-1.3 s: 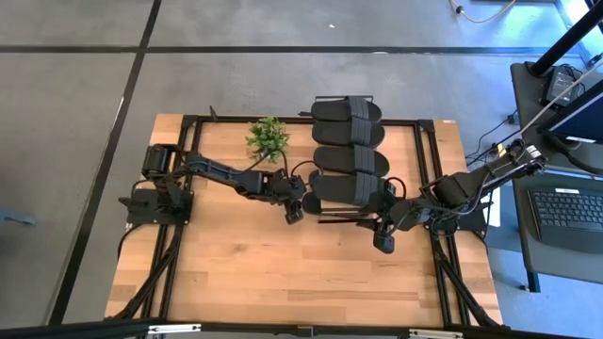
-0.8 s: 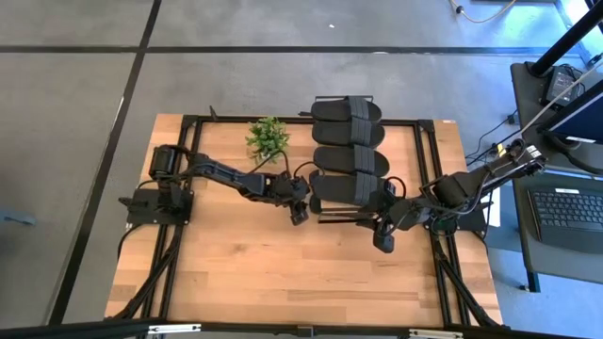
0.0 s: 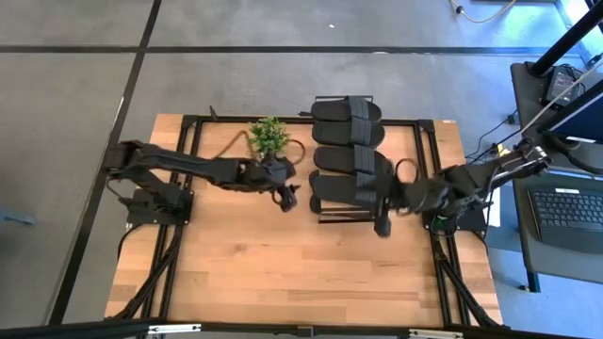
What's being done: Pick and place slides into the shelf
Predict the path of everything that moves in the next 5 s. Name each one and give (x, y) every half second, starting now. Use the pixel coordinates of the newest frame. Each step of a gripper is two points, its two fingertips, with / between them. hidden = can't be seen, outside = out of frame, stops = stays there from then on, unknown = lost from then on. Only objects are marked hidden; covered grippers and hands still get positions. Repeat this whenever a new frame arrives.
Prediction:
robot's left gripper: (296, 177)/(301, 187) (280, 155)/(287, 166) (255, 156)/(262, 166) (241, 163)/(245, 172) (234, 164)/(238, 173) (233, 167)/(236, 175) (229, 161)/(234, 169) stops
robot's right gripper: (350, 206)/(352, 194) (367, 138)/(371, 128) (394, 145)/(397, 137) (401, 154)/(403, 146) (397, 157)/(399, 149) (393, 158)/(395, 151) (387, 163)/(388, 155) stops

